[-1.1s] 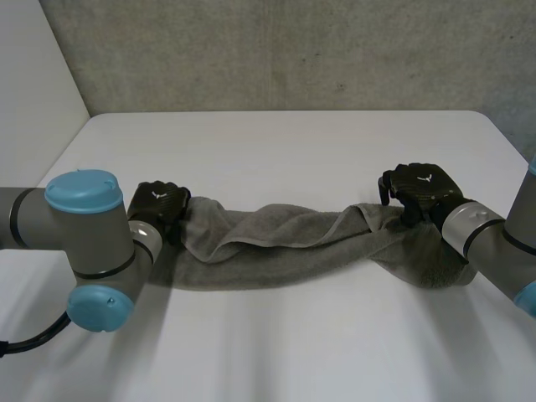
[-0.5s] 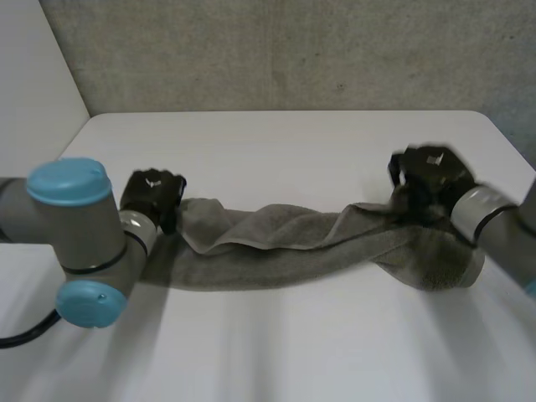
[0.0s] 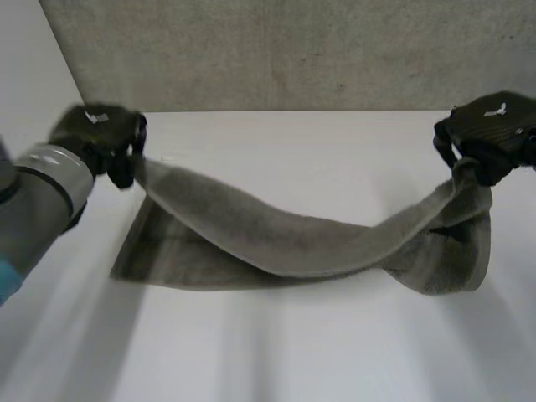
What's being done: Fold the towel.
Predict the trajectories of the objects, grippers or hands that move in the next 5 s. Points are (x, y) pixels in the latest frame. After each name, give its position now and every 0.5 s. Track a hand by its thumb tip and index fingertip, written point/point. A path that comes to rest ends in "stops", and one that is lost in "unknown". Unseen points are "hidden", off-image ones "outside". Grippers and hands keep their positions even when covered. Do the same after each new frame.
gray towel: (301, 240) (281, 44) (276, 183) (279, 175) (277, 178) (274, 192) (273, 206) (277, 217) (280, 224) (279, 218) (282, 218)
left robot hand: (126, 183)/(137, 160) outside (137, 216)/(144, 196) (60, 106)/(68, 76) (70, 128)/(77, 99) (105, 189)/(112, 165) (127, 222)/(134, 202) (129, 211)/(135, 195) (136, 202)/(140, 179) (153, 203)/(150, 140) (144, 211)/(132, 139)
right robot hand: (481, 180)/(455, 166) outside (421, 214)/(405, 195) (512, 108)/(501, 88) (503, 127)/(490, 106) (464, 183)/(447, 162) (440, 214)/(421, 195) (439, 208)/(421, 191) (434, 202)/(418, 179) (423, 209)/(408, 150) (445, 251)/(421, 193)

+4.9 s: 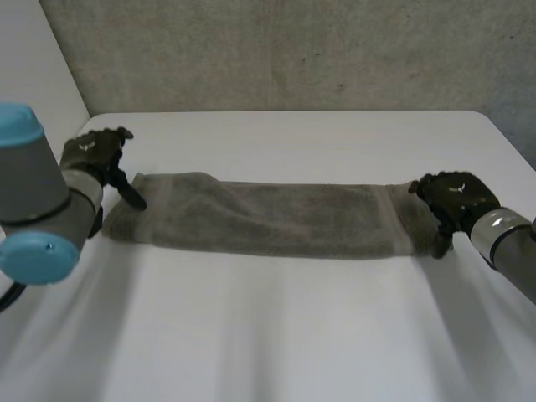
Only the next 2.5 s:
gray towel: (279, 218) (295, 218) (325, 228) (296, 234) (287, 231) (260, 234)
left robot hand: (143, 207)/(131, 136) (149, 225)/(137, 154) (152, 226)/(139, 154) (157, 234)/(147, 162) (164, 220)/(154, 143) (179, 176)/(160, 94)
right robot hand: (436, 255)/(411, 190) (478, 233)/(461, 207) (368, 163)/(339, 122) (342, 234)/(302, 180) (369, 219)/(343, 184) (283, 238)/(239, 184)

